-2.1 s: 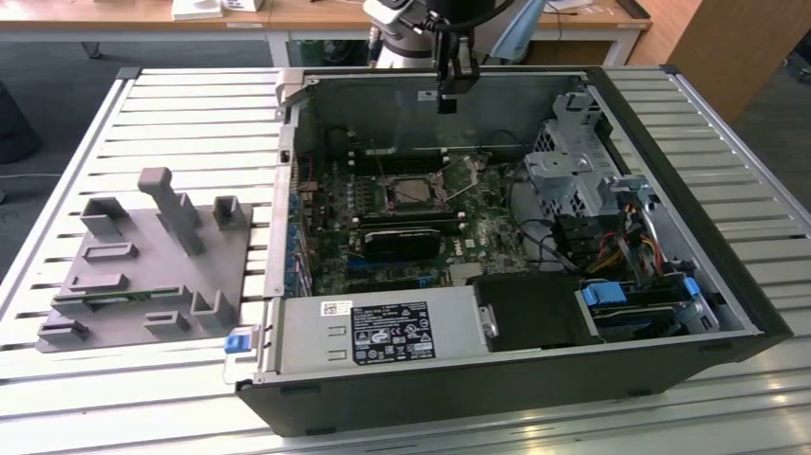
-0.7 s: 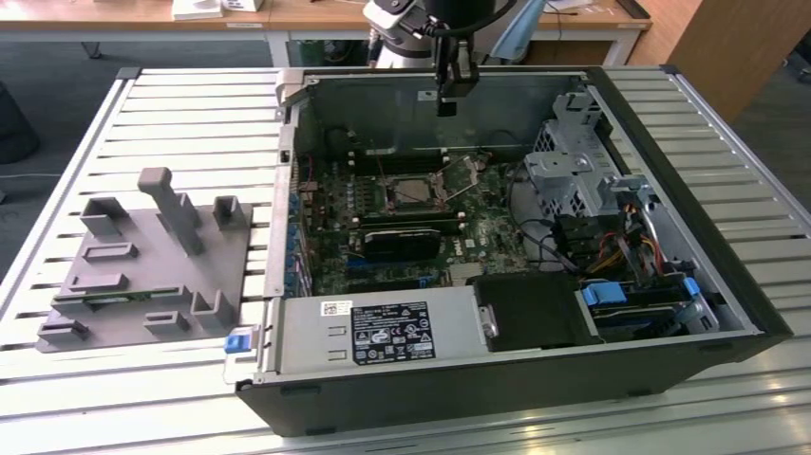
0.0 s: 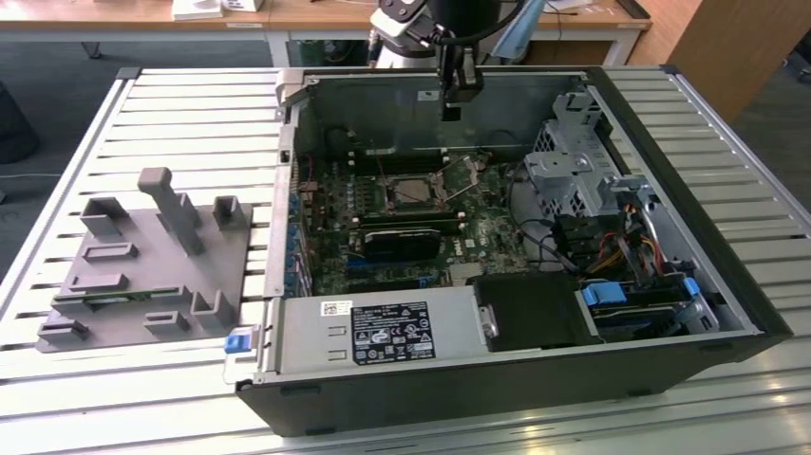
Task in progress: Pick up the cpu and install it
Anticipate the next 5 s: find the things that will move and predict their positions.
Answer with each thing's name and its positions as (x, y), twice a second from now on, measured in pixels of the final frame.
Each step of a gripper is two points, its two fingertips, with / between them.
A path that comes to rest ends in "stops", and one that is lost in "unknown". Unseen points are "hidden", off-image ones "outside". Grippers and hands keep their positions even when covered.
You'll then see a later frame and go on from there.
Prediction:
gripper: (448, 129)/(448, 129) (448, 132)/(448, 132) (448, 133)/(448, 132) (448, 133)/(448, 132) (450, 133)/(450, 133) (450, 135)/(449, 135) (450, 138)/(450, 137) (454, 139)/(454, 138) (453, 143)/(453, 143) (456, 146)/(455, 146) (458, 149)/(458, 149)

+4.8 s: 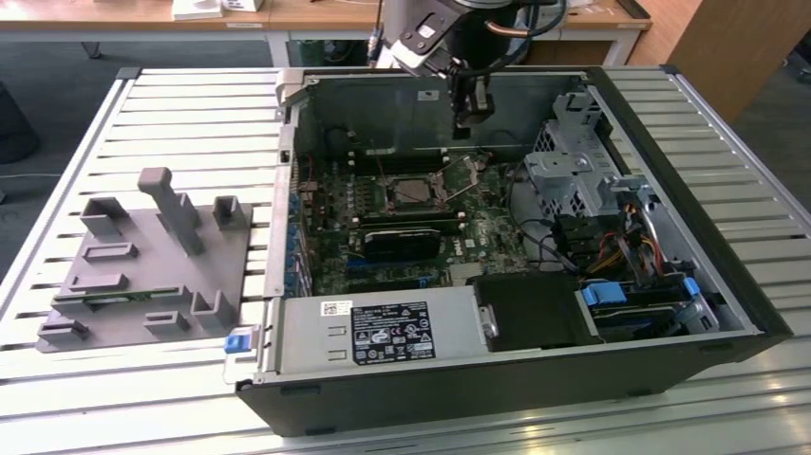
gripper: (458, 147)/(458, 147) (458, 153)/(458, 152) (459, 157)/(459, 157) (463, 159)/(463, 159) (463, 161)/(463, 161) (468, 163)/(468, 163) (470, 164)/(470, 164) (473, 165)/(473, 164) stops

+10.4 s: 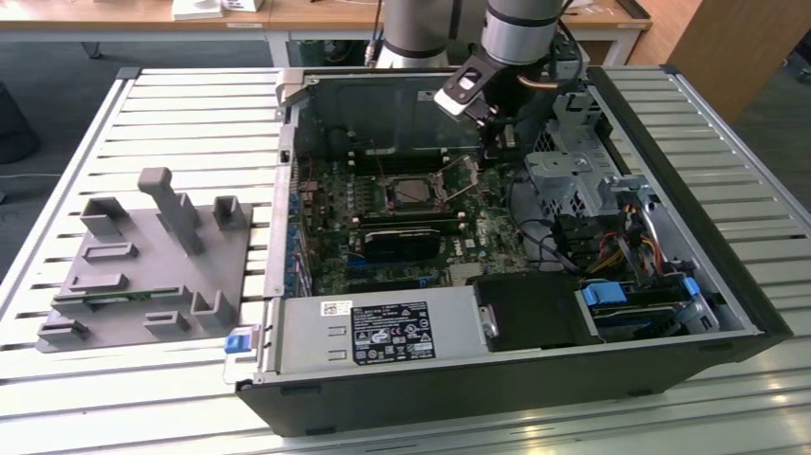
metal CPU socket cover frame: (455, 178) (454, 178) (453, 177) (451, 176) (448, 175) (443, 174) (438, 174) (430, 177) (417, 185) (415, 188) (413, 191)
gripper: (484, 174)/(484, 173) (484, 174)/(484, 174) (481, 174)/(481, 174) (474, 175)/(474, 175) (468, 175)/(468, 174) (464, 173)/(464, 173) (455, 174)/(454, 173) (448, 175)/(448, 175) (444, 176)/(443, 176) (438, 178)/(438, 178) (433, 179)/(433, 179)

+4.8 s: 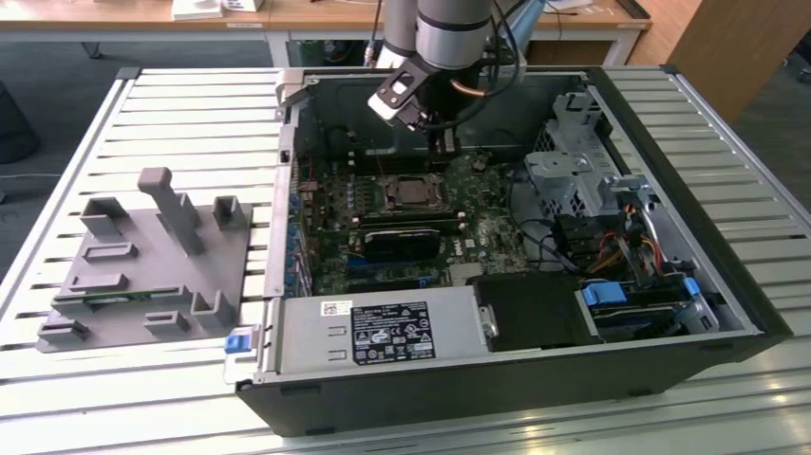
gripper: (434, 179)/(434, 178) (433, 179)/(432, 179) (431, 180)/(431, 180) (429, 183)/(429, 183) (422, 184)/(422, 184) (418, 186)/(418, 185) (415, 188)/(415, 188) (413, 189)/(412, 189) (407, 190)/(407, 190) (404, 192)/(404, 192) (402, 194)/(402, 194)

